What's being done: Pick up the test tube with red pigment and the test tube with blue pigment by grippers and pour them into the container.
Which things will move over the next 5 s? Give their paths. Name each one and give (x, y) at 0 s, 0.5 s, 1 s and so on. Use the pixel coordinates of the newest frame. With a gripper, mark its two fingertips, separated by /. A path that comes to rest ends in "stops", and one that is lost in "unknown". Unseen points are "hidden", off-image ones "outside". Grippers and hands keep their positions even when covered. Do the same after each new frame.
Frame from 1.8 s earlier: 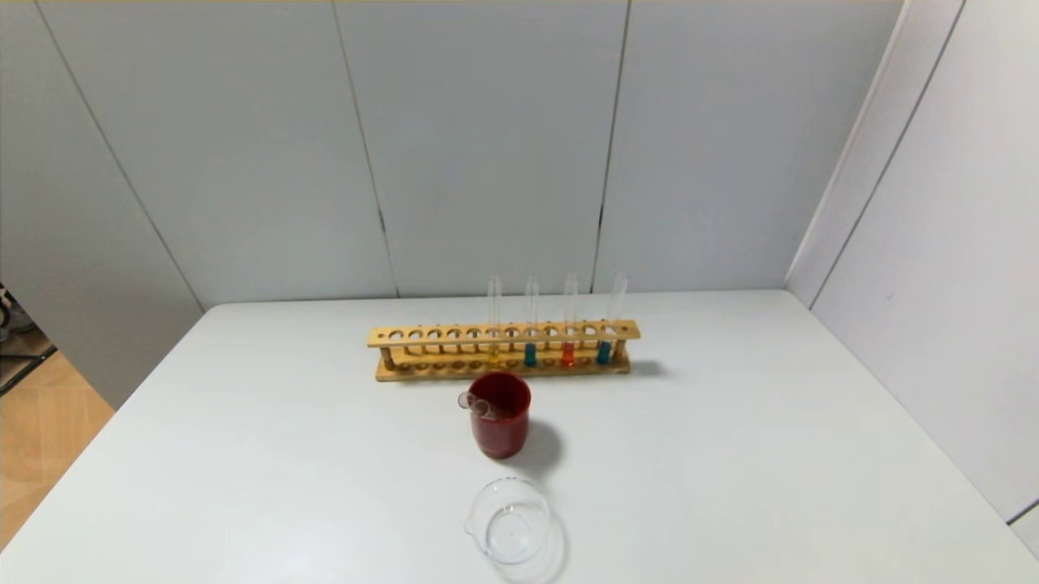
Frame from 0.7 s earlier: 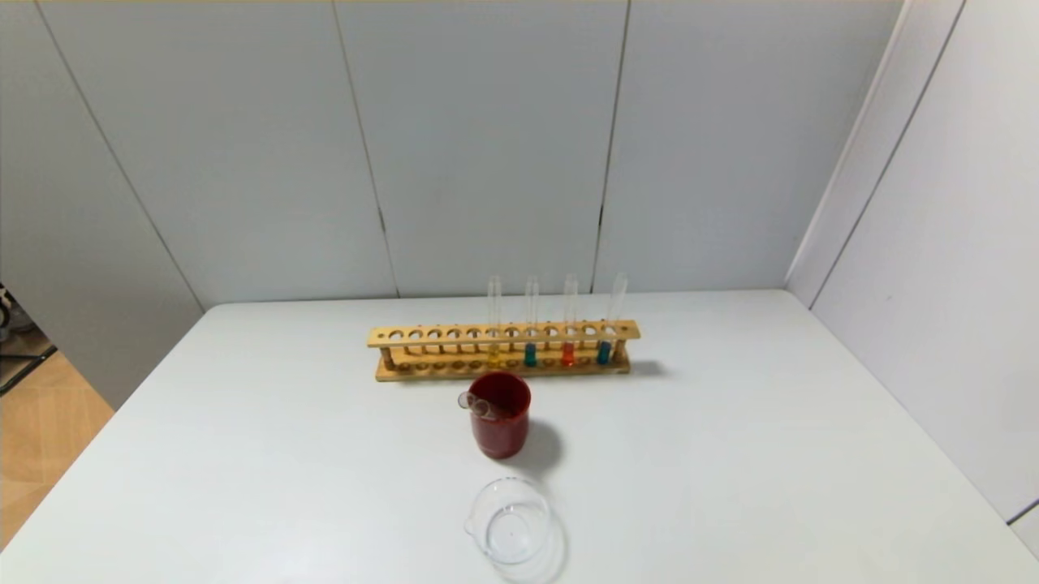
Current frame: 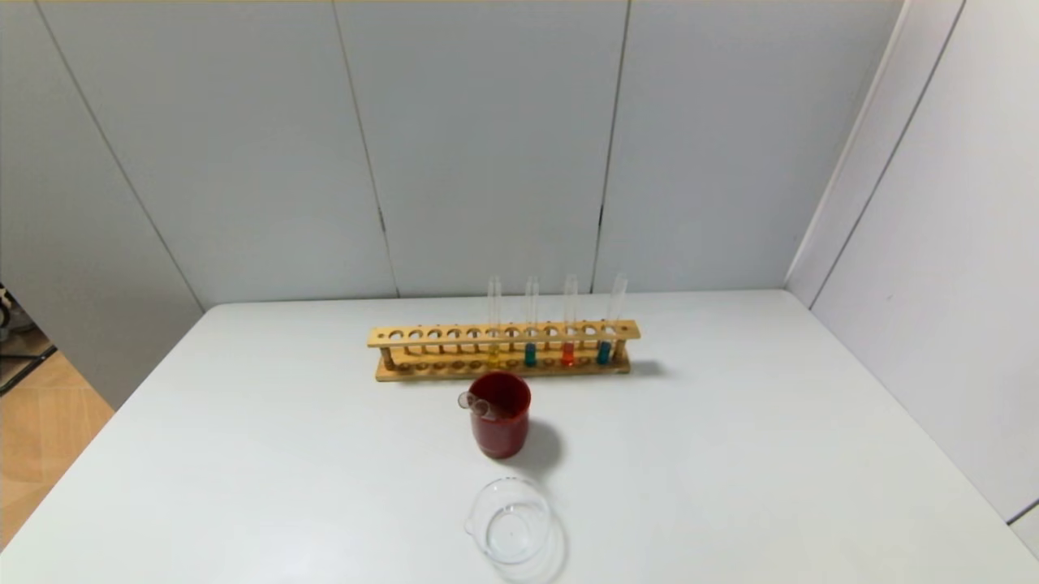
black robot gripper: outside outside outside (882, 224)/(944, 214) (777, 255)/(832, 244) (672, 286)/(720, 274) (603, 303)/(646, 290) (593, 314)/(634, 293) (587, 318)/(628, 292) (585, 312)/(619, 291) (587, 304)/(606, 292)

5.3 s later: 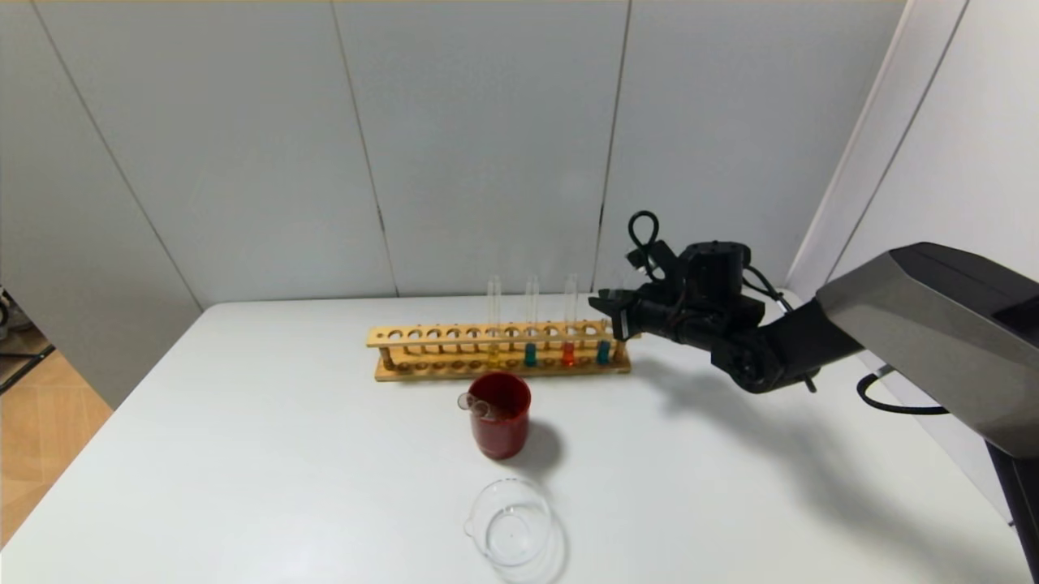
test tube with blue pigment: (612, 320) (612, 313) (655, 236) (700, 154) (719, 242) (731, 372) hidden hidden hidden hidden (591, 459)
black robot gripper: (588, 300)/(599, 292) (589, 294)/(601, 286) (628, 211)/(643, 203) (670, 123)/(687, 115) (680, 216)/(695, 201) (681, 353)/(694, 330) (659, 416)/(669, 390) (625, 441)/(633, 416) (589, 453)/(595, 430) (563, 461)/(565, 440) (551, 474)/(547, 450)

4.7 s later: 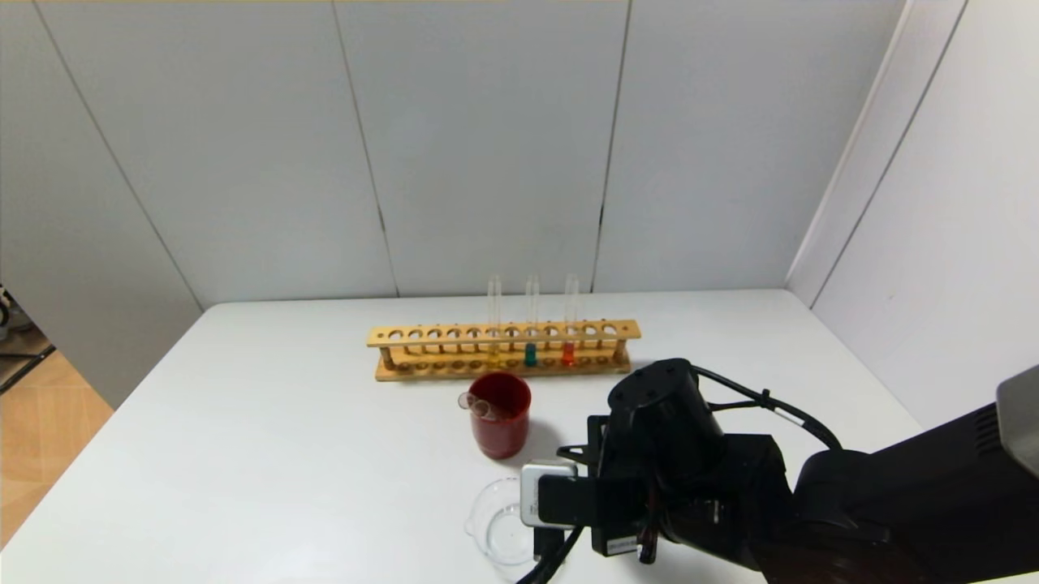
test tube with blue pigment: hidden (591, 459) (588, 450) (588, 442) (590, 438) (588, 435) (584, 440) (582, 442) (583, 438) (582, 431) (580, 425)
black robot gripper: (558, 470)/(558, 449) (548, 475)/(542, 451) (549, 471)/(542, 447) (552, 467)/(544, 444) (553, 466)/(544, 444) (552, 467)/(541, 446) (551, 476)/(539, 457) (552, 480)/(539, 462) (554, 476)/(541, 458) (555, 470)/(542, 455) (555, 464)/(540, 450)

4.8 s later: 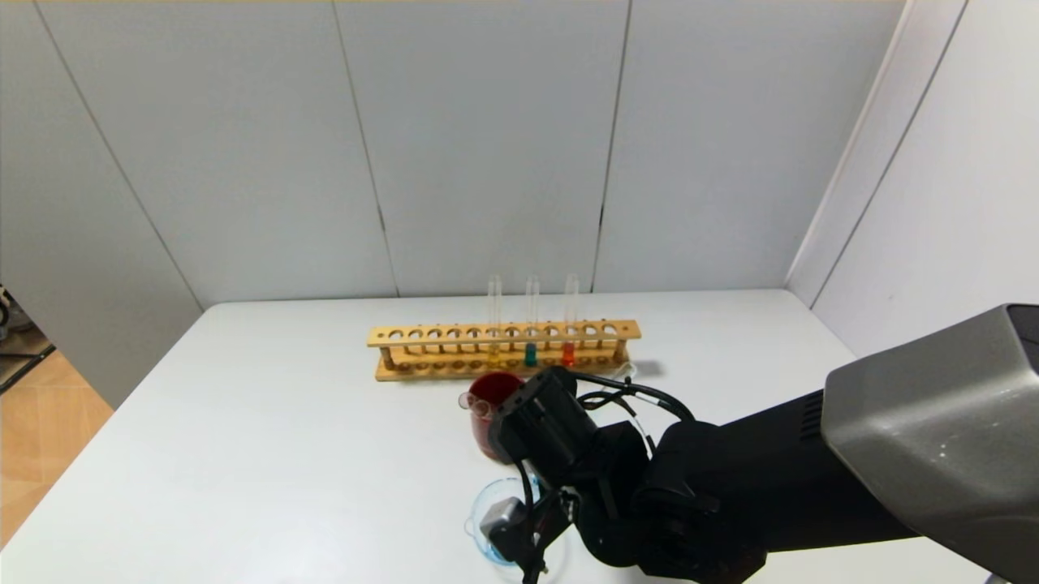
test tube with blue pigment: (581, 427) (578, 423) (575, 420) (575, 419) (575, 420) (584, 422) hidden (548, 320) (528, 326) (511, 354) (506, 374)
black robot gripper: (555, 466)/(541, 451) (554, 463)/(538, 449) (552, 460)/(536, 447) (552, 459)/(536, 446) (548, 457)/(533, 441) (534, 457)/(527, 434) (494, 392)/(505, 373) (512, 294)/(531, 282) (501, 295)/(521, 285) (485, 317)/(506, 309) (480, 335)/(503, 324)

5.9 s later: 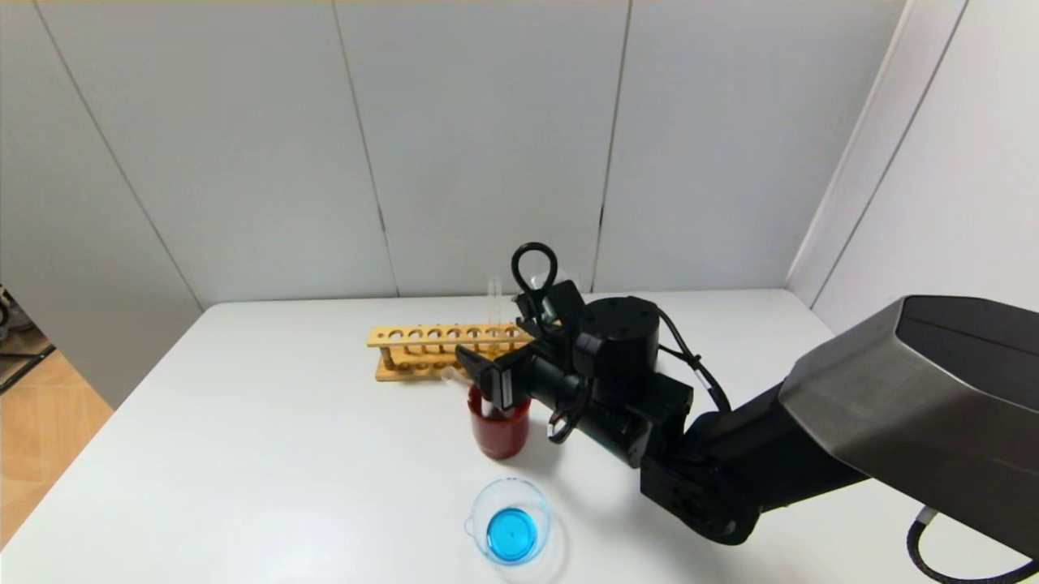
black robot gripper: (456, 349)/(518, 321) (508, 278)/(576, 259) (574, 294)/(643, 273) (596, 316)/(667, 293) (584, 333)/(652, 309) (568, 322)/(629, 301) (556, 316)/(614, 296) (548, 314)/(602, 294) (548, 314)/(598, 295) (552, 309)/(587, 295) (559, 295)/(573, 286)

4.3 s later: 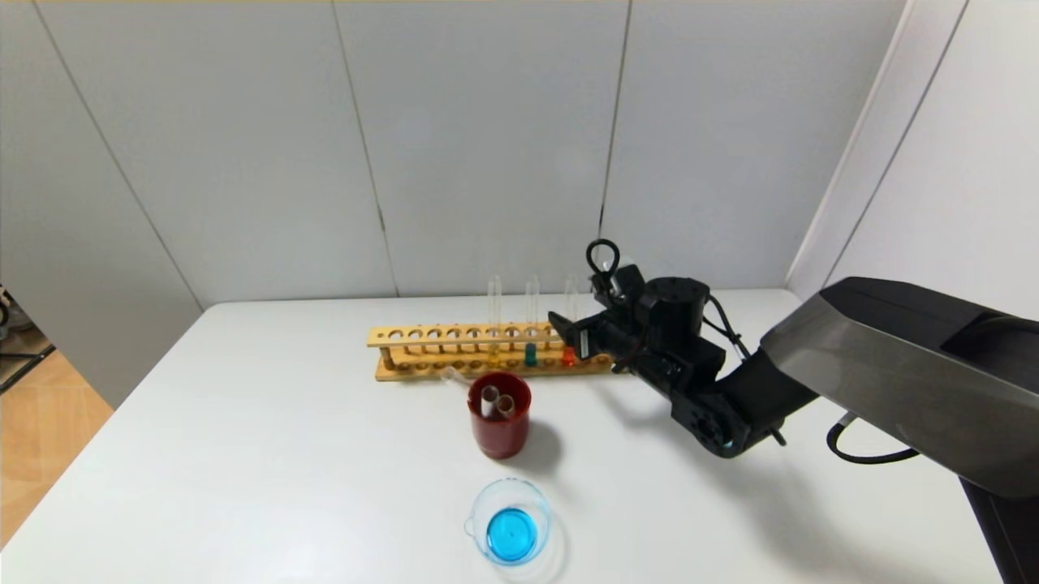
test tube with red pigment: (570, 320) (570, 320) (577, 287) (589, 237) (601, 188) (640, 273) (679, 357) (654, 433) (616, 454) (590, 452) (579, 451)
black robot gripper: (549, 313)/(596, 295) (555, 305)/(578, 294) (565, 266)/(581, 258) (578, 213)/(595, 204) (591, 159)/(609, 151) (623, 250)/(640, 237) (656, 341)/(672, 323) (622, 433)/(631, 408) (576, 459)/(580, 433) (549, 462)/(551, 439) (537, 471)/(537, 447)

